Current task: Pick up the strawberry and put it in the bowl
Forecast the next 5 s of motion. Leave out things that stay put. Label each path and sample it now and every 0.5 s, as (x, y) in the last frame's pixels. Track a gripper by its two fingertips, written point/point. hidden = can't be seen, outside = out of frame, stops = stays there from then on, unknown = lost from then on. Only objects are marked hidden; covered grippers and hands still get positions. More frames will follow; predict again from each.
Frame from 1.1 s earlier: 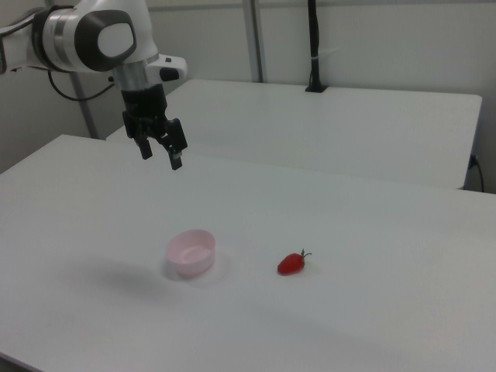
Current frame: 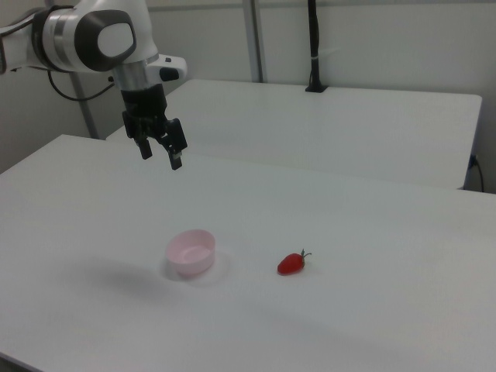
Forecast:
red strawberry: (292, 263) (292, 263) (292, 263) (292, 263) (292, 263) (292, 263) (292, 263) (292, 263) (292, 263) (271, 254) (239, 241)
gripper: (176, 168)/(149, 159) (176, 168)/(149, 159) (178, 168)/(151, 158) (190, 170)/(163, 160) (211, 180)/(185, 168) (232, 197)/(206, 185) (257, 222)/(235, 207) (279, 245)/(260, 227) (296, 263)/(279, 245) (299, 268)/(287, 256) (295, 255)/(282, 249)

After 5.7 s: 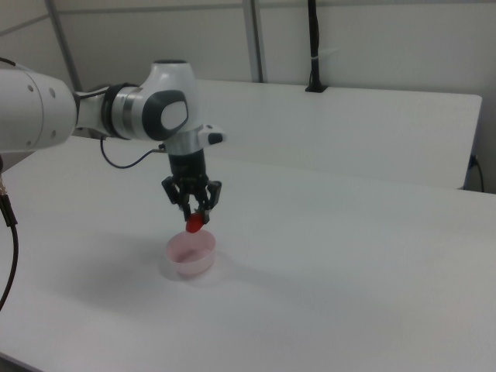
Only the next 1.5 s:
red strawberry: (195, 222) (187, 238) (187, 248) (188, 253)
gripper: (207, 221)/(191, 219) (192, 236)/(179, 232) (199, 228)/(173, 219) (178, 178)/(151, 171)

